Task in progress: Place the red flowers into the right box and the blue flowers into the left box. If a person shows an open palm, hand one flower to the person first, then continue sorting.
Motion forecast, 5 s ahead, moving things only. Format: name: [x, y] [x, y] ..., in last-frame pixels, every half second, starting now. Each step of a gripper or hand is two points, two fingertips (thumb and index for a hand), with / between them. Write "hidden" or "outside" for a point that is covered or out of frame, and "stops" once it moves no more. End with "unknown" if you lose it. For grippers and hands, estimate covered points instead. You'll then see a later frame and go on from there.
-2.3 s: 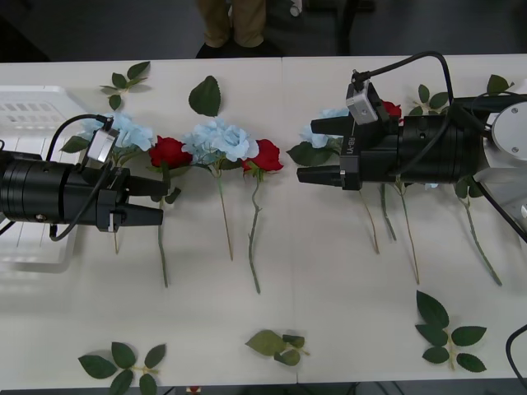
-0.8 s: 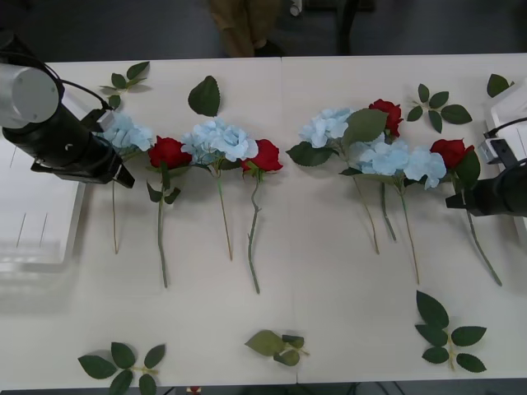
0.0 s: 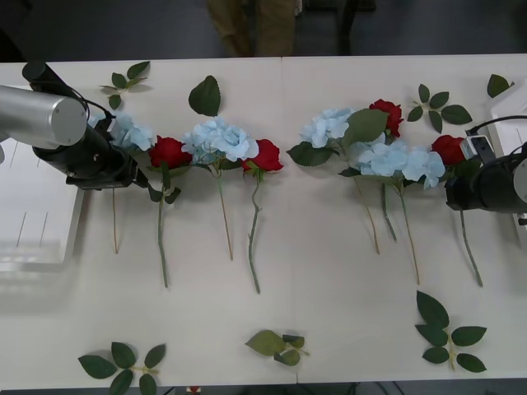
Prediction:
blue hydrangea flower: [114, 174] [116, 174] [106, 150] hidden hidden hidden [38, 171] stops
blue hydrangea flower: [399, 197] [399, 197] [399, 197] [399, 197] [399, 197] [399, 197] [399, 197] [399, 197] [396, 197] [399, 167] [398, 132]
robot's left gripper: [145, 184]/[105, 186] [134, 189]/[117, 190] [116, 195]/[115, 195] [58, 118]/[58, 118] outside outside outside [24, 152]/outside [139, 168]/[105, 177] [176, 192]/[140, 193] [161, 216]/[129, 212]
robot's right gripper: [453, 193]/[453, 193] outside outside outside outside [459, 171]/[473, 173] [424, 229]/[439, 225] [401, 214]/[416, 211] [394, 202]/[398, 201] [397, 199]/[397, 199] [368, 98]/[368, 98]

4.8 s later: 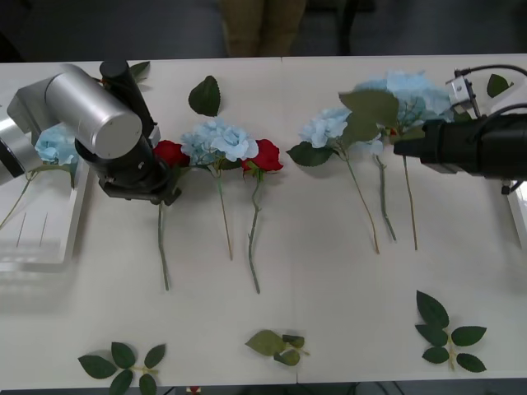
blue hydrangea flower: [401, 145] [394, 113] [386, 81] [379, 49] [341, 47] [304, 44] [289, 42] [288, 42] [288, 41] [289, 40] [298, 25]
human hand: outside outside outside [242, 98]/[284, 121] [244, 81]/[261, 109] [246, 64]/[238, 98] [255, 58]/[234, 94] [271, 60]/[242, 96] [285, 62]/[250, 95] [291, 66]/[262, 85] [298, 58]/[302, 91]
robot's left gripper: [168, 199]/[134, 197] [164, 229]/[131, 226] [173, 225]/[141, 220] [173, 224]/[141, 220] [173, 224]/[141, 220] [172, 223]/[140, 219] stops
robot's right gripper: [395, 145]/[395, 145] [292, 73]/[292, 73] [270, 82]/[271, 82] [369, 47]/[370, 47] [274, 6]/[274, 6] outside [288, 4]/[288, 4] [287, 3]/[288, 3] [287, 3]/[288, 3] [288, 2]/[288, 2] outside

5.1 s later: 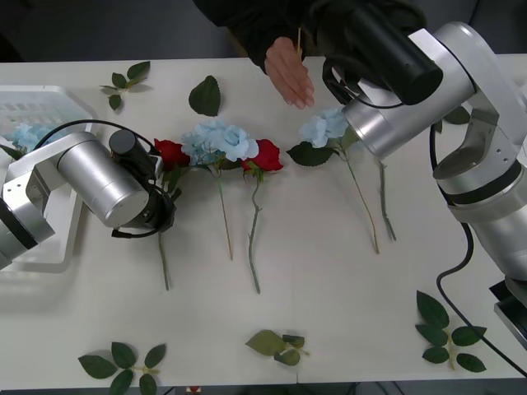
red rose: [166, 207] [166, 207] [166, 207] [166, 207] [165, 207] [154, 202] [102, 170] [167, 71] [248, 65] [277, 71] [277, 72]
robot's left gripper: [170, 221]/[138, 216] [170, 221]/[138, 216] [170, 221]/[138, 216] [170, 220]/[139, 215] [174, 216]/[148, 213] [163, 214]/[162, 214] [97, 180]/[97, 180] [179, 74]/[179, 74] [278, 75]/[278, 74] [298, 75]/[298, 75] [297, 74]/[297, 74]
robot's right gripper: outside outside outside [339, 117]/[369, 122] [391, 164]/[420, 164] [382, 161]/[410, 165] [376, 148]/[404, 151] [365, 151]/[393, 153] [366, 121]/[387, 133] [401, 169]/[406, 164] [325, 152]/[335, 145]

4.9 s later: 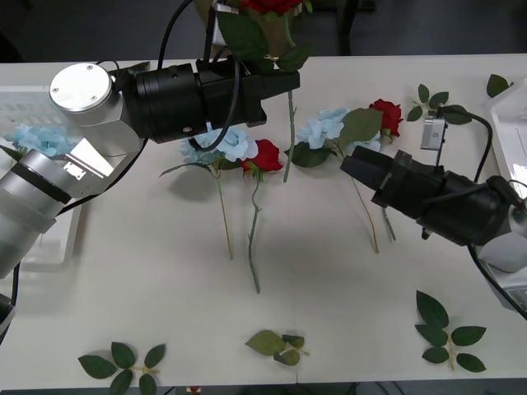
red rose: [277, 72] [276, 71] [276, 71] [298, 71] [355, 70] [447, 87] [524, 103] [519, 103] [497, 76] [478, 51] [352, 50]
human hand: outside outside outside outside outside outside [366, 72]/[341, 109] [350, 124]/[319, 156] [341, 123]/[310, 152] stops
robot's left gripper: [297, 75]/[297, 74] [298, 73]/[297, 73] [296, 74]/[296, 74] [301, 78]/[289, 67] [305, 81]/[284, 64] [286, 97]/[266, 78] [200, 164]/[167, 173] [184, 174]/[141, 190] [213, 169]/[172, 183] [220, 184]/[178, 194] [227, 196]/[185, 202]
robot's right gripper: [342, 159]/[352, 150] [285, 144]/[300, 138] [273, 127]/[274, 126] [275, 125]/[275, 125] [359, 129]/[360, 129] [489, 157]/[490, 157] outside outside outside [482, 103]/[483, 104] [358, 93]/[358, 93]

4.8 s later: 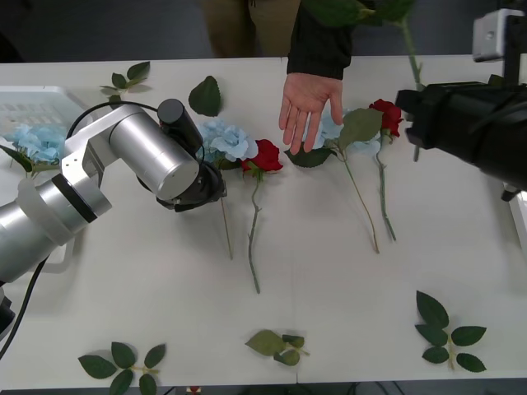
red rose: [387, 48] [301, 54] [324, 36] [322, 36] [329, 35] [314, 33] hidden hidden hidden hidden hidden
blue hydrangea flower: [217, 179] [217, 179] [217, 179] [217, 179] [217, 179] [217, 179] [217, 179] [217, 179] [217, 179] [213, 182] [188, 184]
human hand: [338, 123]/[307, 151] [338, 121]/[306, 149] [333, 26]/[335, 53] [324, 14]/[313, 13] [329, 12]/[321, 7] outside outside outside outside outside outside
robot's left gripper: [223, 192]/[181, 200] [231, 198]/[189, 205] [230, 198]/[188, 204] [232, 196]/[190, 203] [233, 195]/[191, 202] [233, 195]/[192, 202] [234, 195]/[192, 203] [233, 197]/[192, 203] [228, 202]/[186, 207] [219, 206]/[193, 209] [208, 207]/[207, 207]
robot's right gripper: [404, 95]/[405, 94] [314, 106]/[315, 106] [322, 73]/[323, 73] [324, 73]/[325, 73] [317, 74]/[334, 73] [297, 74]/[352, 71] [306, 93]/[351, 99] [400, 154]/[441, 167] [389, 150]/[429, 155] [371, 145]/[412, 146] [369, 153]/[406, 152]

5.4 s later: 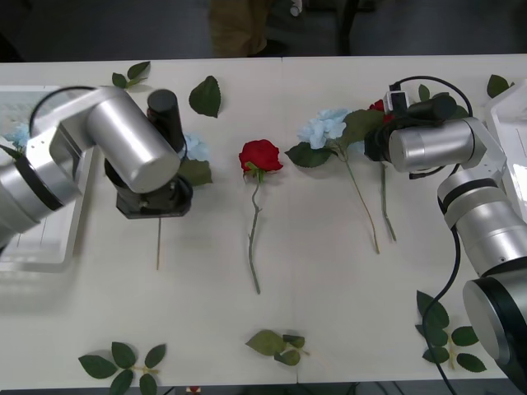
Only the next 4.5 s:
blue hydrangea flower: [164, 186] [38, 82] [8, 140] [5, 145] [5, 149] [6, 152] stops
red rose: [385, 164] [394, 164] [503, 103] hidden hidden hidden [524, 143] stops
robot's left gripper: [167, 213]/[167, 214] outside outside outside outside outside [74, 169]/[29, 165] [197, 165]/[151, 168] [270, 193]/[226, 198] [281, 207]/[240, 209]
robot's right gripper: [378, 144]/[387, 143] [385, 144]/[386, 144] [493, 100]/[494, 100] outside outside outside [404, 130]/[446, 141] [332, 173]/[375, 168] [328, 178]/[358, 173] [343, 166]/[344, 166]

